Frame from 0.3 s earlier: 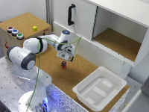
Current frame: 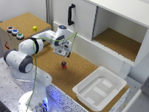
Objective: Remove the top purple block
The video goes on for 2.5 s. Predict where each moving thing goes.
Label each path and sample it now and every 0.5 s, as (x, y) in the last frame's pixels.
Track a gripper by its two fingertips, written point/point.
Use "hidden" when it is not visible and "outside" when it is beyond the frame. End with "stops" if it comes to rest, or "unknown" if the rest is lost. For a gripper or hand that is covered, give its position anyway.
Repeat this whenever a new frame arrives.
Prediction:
white robot gripper: (57, 55)/(65, 58) (54, 55)/(62, 58) (51, 55)/(59, 58) (51, 55)/(59, 58) (51, 55)/(59, 58) (51, 58)/(60, 61)

